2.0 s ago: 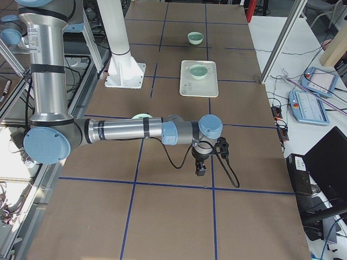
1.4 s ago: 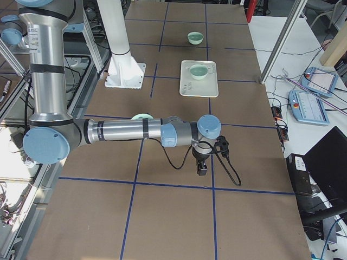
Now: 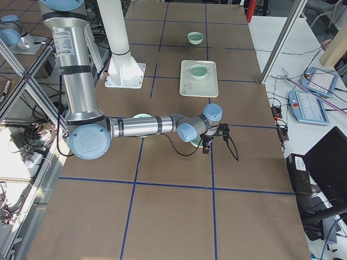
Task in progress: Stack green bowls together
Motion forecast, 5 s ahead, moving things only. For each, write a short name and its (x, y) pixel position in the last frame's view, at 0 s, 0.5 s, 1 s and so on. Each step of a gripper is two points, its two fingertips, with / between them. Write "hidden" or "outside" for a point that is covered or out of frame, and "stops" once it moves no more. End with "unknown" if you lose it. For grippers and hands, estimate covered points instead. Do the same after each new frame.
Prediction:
pale green bowl: (199, 140) (201, 124) (203, 109) (204, 92) (200, 71) stops
left gripper: (205, 153)/(206, 147) (203, 136)/(204, 131) (201, 119)/(202, 115) (199, 101)/(200, 97) (194, 78)/(195, 75) (194, 74)/(196, 72) (195, 72)/(196, 70) (195, 73)/(196, 71) (195, 73)/(197, 71) stops

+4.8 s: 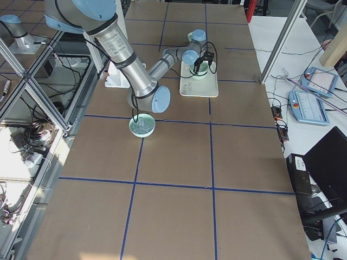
pale green bowl: (195, 38) (195, 38) (195, 38) (195, 38) (195, 38) (196, 38) (197, 39) (204, 52) (202, 60) (201, 65) (201, 65)
left gripper: (195, 74)/(197, 71) (195, 77)/(196, 74) (194, 80)/(196, 77) (194, 82)/(195, 79) (194, 84)/(195, 80) (193, 84)/(195, 80) (193, 84)/(194, 81) (191, 96)/(191, 92) (191, 102)/(192, 98) (191, 107)/(192, 102) (191, 106)/(192, 102)
right gripper: outside outside outside (195, 23)/(196, 21) (195, 29)/(195, 26) (195, 33)/(195, 30) (197, 34)/(197, 32) (200, 48)/(200, 46) (199, 55)/(199, 53) (198, 60)/(198, 58) (197, 61)/(197, 58)

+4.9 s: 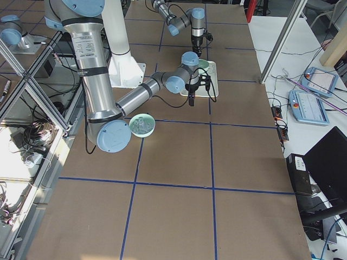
left gripper: (191, 106)/(192, 102) (191, 106)/(192, 102) (192, 106)/(192, 102) (192, 106)/(193, 102) (196, 126)/(196, 121) (200, 148)/(200, 143) (204, 169)/(204, 164) (205, 174)/(204, 169) stops
right gripper: (197, 61)/(197, 58) (197, 61)/(197, 58) (197, 58)/(197, 55) (196, 53)/(196, 50) outside outside outside outside outside outside outside

